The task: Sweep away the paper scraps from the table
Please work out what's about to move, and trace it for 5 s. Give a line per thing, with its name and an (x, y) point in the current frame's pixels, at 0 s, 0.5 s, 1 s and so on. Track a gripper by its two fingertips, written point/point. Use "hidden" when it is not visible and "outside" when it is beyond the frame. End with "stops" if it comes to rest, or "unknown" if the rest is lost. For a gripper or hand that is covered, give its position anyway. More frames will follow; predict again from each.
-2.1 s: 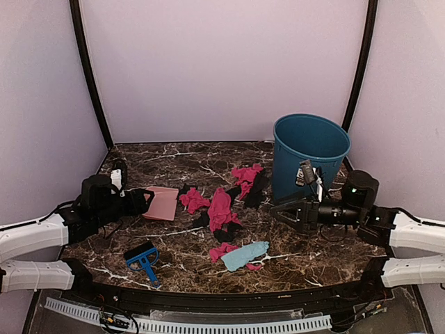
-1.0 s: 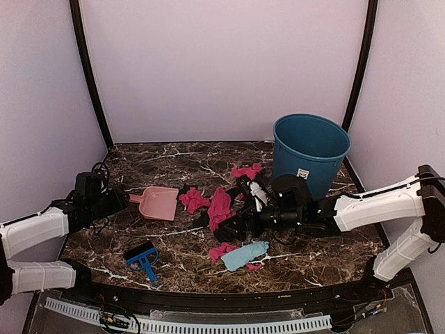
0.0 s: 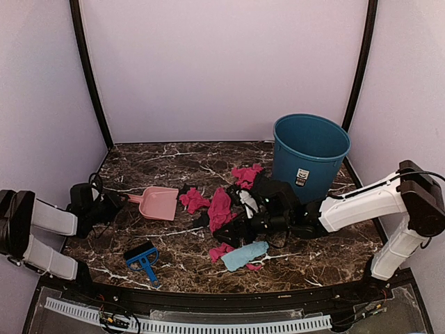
pink dustpan: (158, 202) (158, 202) (157, 200) (151, 194) (151, 194) (164, 196) (189, 198) (201, 187) (197, 179) (204, 183) (224, 188)
robot's left gripper: (121, 204)/(127, 196) (130, 205)/(134, 198) (133, 193)/(134, 190) (122, 180)/(123, 178) (125, 180)/(126, 179) (133, 179)/(134, 178) (159, 174)/(160, 174) (166, 162)/(165, 161) (155, 156)/(154, 156) (152, 166)/(151, 167) (159, 181)/(163, 187)
robot's right gripper: (214, 235)/(231, 223) (217, 239)/(233, 225) (217, 240)/(233, 225) (217, 241)/(233, 226) (216, 236)/(231, 220) (227, 231)/(240, 212) (231, 218)/(243, 197) (217, 200)/(227, 185) (206, 180)/(206, 180) (208, 186)/(208, 186) (237, 189)/(237, 189)

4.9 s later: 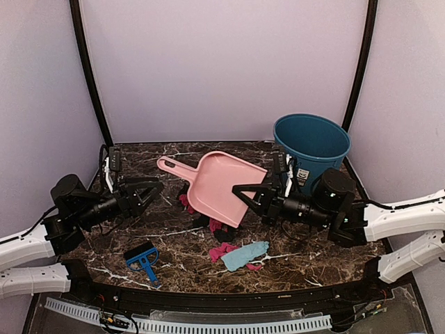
pink dustpan: (220, 186) (252, 205) (249, 224) (243, 230) (244, 225) (245, 223) (234, 209) (213, 199) (186, 201) (156, 200) (137, 192)
robot's left gripper: (158, 180)/(162, 186) (169, 190)/(172, 202) (184, 206)/(179, 221) (195, 210)/(191, 224) (196, 212)/(194, 225) (200, 220)/(199, 224) (196, 216)/(197, 218) (176, 207)/(178, 208) (155, 212)/(157, 212) (133, 214)/(135, 214) (117, 208)/(119, 206)
robot's right gripper: (234, 188)/(234, 188) (265, 205)/(265, 205) (261, 223)/(261, 223) (255, 228)/(255, 228) (256, 224)/(256, 224) (256, 222)/(256, 222) (256, 220)/(259, 214) (255, 222)/(265, 208) (255, 217)/(270, 204) (235, 223)/(251, 211) (181, 264)/(196, 246)

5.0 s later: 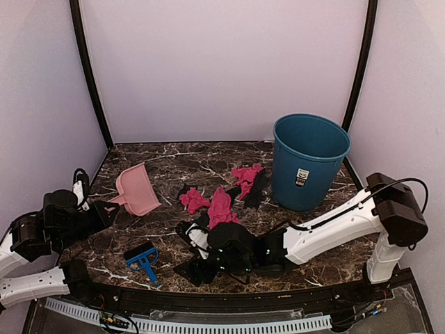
pink dustpan: (136, 191) (127, 189) (123, 185) (122, 185) (122, 185) (123, 185) (123, 185) (126, 189) (132, 200) (140, 207) (149, 208)
blue hand brush: (143, 259) (143, 259) (143, 259) (143, 259) (141, 262) (167, 258) (183, 255) (184, 255) (187, 254) (192, 248) (200, 244)
robot's left gripper: (116, 208)/(119, 206) (109, 206)/(112, 205) (105, 204)/(107, 202) (105, 204)/(107, 202) (105, 204)/(107, 202) (105, 204)/(107, 202) (105, 204)/(107, 202) (107, 206)/(110, 204) (118, 216)/(120, 215) (125, 222)/(127, 220) (129, 217)/(131, 215)
robot's right gripper: (175, 269)/(190, 250) (154, 279)/(172, 259) (144, 284)/(160, 267) (144, 287)/(157, 273) (157, 280)/(161, 276) (189, 273)/(192, 270) (202, 274)/(209, 265) (203, 272)/(206, 268) (210, 271)/(212, 267) (215, 264)/(218, 261) (223, 261)/(226, 257)

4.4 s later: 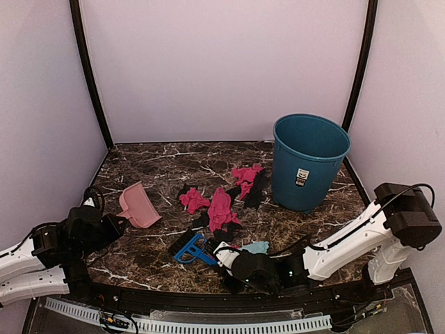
pink dustpan: (138, 207) (147, 207) (155, 208) (163, 209) stops
blue hand brush: (191, 249) (198, 245) (206, 241) (212, 238) (212, 231) (205, 224) (201, 221) (202, 215) (202, 202) (208, 197) (212, 188)
robot's left gripper: (123, 222)/(125, 220) (128, 219)/(130, 217) (135, 216)/(137, 214) (133, 229)/(141, 222) (128, 215)/(143, 203) (174, 214)/(184, 209) (196, 220)/(200, 218) (200, 217)/(201, 216) (198, 202)/(199, 202) (207, 197)/(207, 198) (210, 187)/(210, 187)
robot's right gripper: (213, 265)/(216, 261) (221, 262)/(224, 258) (232, 258)/(235, 254) (236, 257)/(240, 253) (236, 250)/(239, 246) (228, 244)/(231, 240) (225, 242)/(228, 238) (221, 244)/(235, 227) (246, 228)/(256, 211) (248, 217)/(249, 211) (229, 203)/(231, 199)

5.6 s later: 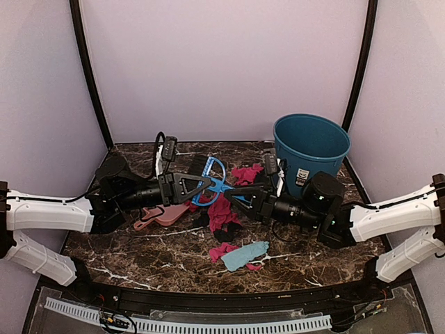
blue hand brush: (213, 182) (212, 182) (217, 190) (228, 195) (229, 198) (229, 202) (229, 203) stops
robot's left gripper: (209, 181)/(210, 181) (209, 182)/(209, 182) (201, 191)/(203, 192) (162, 197)/(169, 194) (134, 224)/(144, 215) (128, 239)/(139, 230) (129, 236)/(143, 225) (129, 233)/(141, 220) (134, 230)/(143, 220) (139, 227)/(145, 218) (142, 225)/(146, 217)
robot's right gripper: (225, 193)/(227, 191) (226, 190)/(226, 190) (229, 195)/(229, 195) (241, 201)/(242, 201) (245, 204)/(246, 203) (243, 208)/(244, 207) stops

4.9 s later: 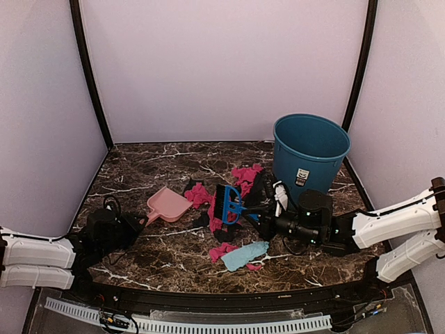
pink dustpan: (168, 206) (170, 200) (163, 194) (160, 191) (159, 194) (160, 199) (162, 202) (165, 200) (171, 202) (172, 211) (172, 219)
blue hand brush: (232, 205) (232, 205) (233, 205) (234, 207) (234, 208) (236, 204) (237, 200) (235, 189) (238, 191) (241, 201) (242, 203)
robot's left gripper: (141, 225)/(146, 217) (141, 219)/(143, 217) (133, 214)/(134, 212) (126, 210)/(128, 209) (121, 210)/(123, 208) (115, 210)/(117, 208) (118, 218)/(120, 216) (123, 226)/(123, 226) (131, 222)/(131, 222) (134, 229)/(134, 229) (133, 231)/(135, 230)
robot's right gripper: (244, 211)/(244, 210) (244, 210)/(245, 210) (244, 211)/(245, 210) (245, 213)/(246, 212) (246, 213)/(247, 213) (247, 210)/(248, 209) (249, 204)/(250, 204) (243, 194)/(244, 193) (246, 192)/(247, 192) (252, 205)/(253, 204) (252, 208)/(253, 207)

